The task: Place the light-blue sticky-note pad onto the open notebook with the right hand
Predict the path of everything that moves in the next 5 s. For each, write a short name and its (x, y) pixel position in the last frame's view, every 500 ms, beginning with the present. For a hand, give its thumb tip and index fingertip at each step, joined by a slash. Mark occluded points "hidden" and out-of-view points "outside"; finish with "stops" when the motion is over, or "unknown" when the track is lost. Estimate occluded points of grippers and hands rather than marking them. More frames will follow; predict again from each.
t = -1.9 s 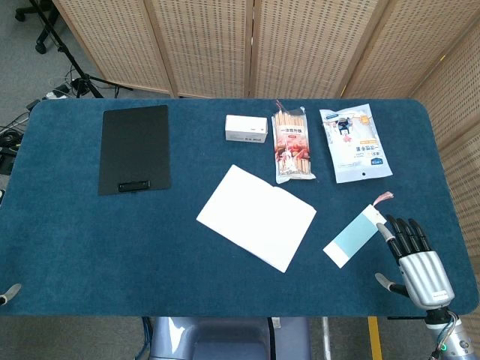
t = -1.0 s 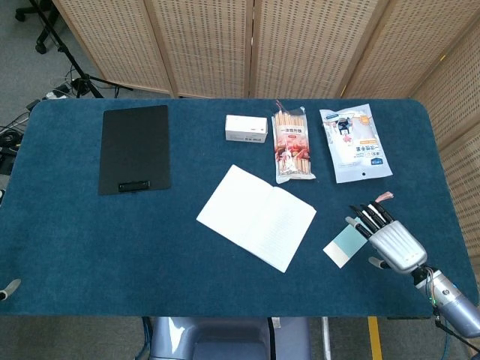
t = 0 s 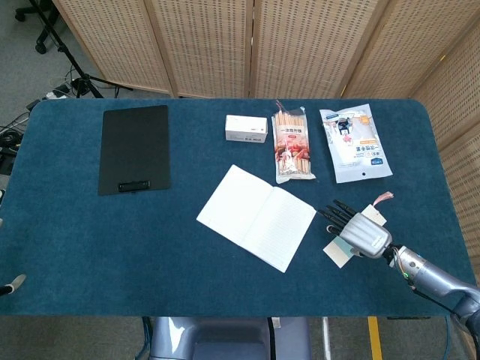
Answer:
light-blue pad with pink tassel: (355, 236) (355, 236) (355, 236) (355, 236) (355, 236) (355, 236) (350, 226) (320, 199) (277, 191) (247, 209) (245, 202)
left robot hand: (25, 275)/(1, 220) (26, 276)/(4, 220) (28, 277)/(7, 222) (29, 277)/(8, 221) (29, 277)/(8, 222) (29, 277)/(7, 222) (28, 275)/(6, 220) (27, 271)/(6, 216) (28, 267)/(7, 212) stops
right robot hand: (351, 250)/(328, 228) (360, 247)/(338, 227) (363, 246)/(342, 227) (357, 246)/(338, 229) (353, 244)/(336, 230) (350, 243)/(335, 231) (344, 232)/(331, 222) (314, 208)/(301, 199) (269, 201)/(255, 194) (238, 218)/(223, 214) (234, 212)/(221, 207)

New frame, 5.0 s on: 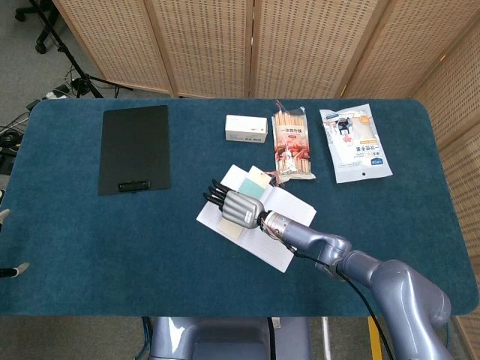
light-blue pad with pink tassel: (245, 202) (245, 203) (247, 206) (245, 207) (245, 207) (245, 207) (245, 207) (245, 208) (241, 212) (245, 209) (245, 208)
right robot hand: (234, 212)/(221, 207) (234, 214)/(221, 210) (235, 217)/(221, 211) (234, 220)/(217, 210) (251, 217)/(226, 192) (268, 223)/(243, 194) (266, 229)/(244, 203) (265, 229)/(243, 205) (263, 234)/(239, 209) (267, 231)/(244, 206) (267, 231)/(244, 206)

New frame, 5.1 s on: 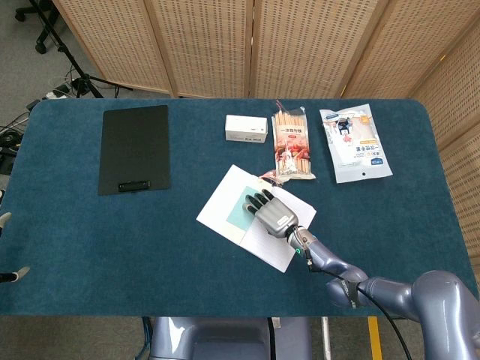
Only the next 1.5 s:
right robot hand: (267, 231)/(244, 206) (266, 230)/(243, 205) (264, 228)/(239, 197) (294, 227)/(280, 184)

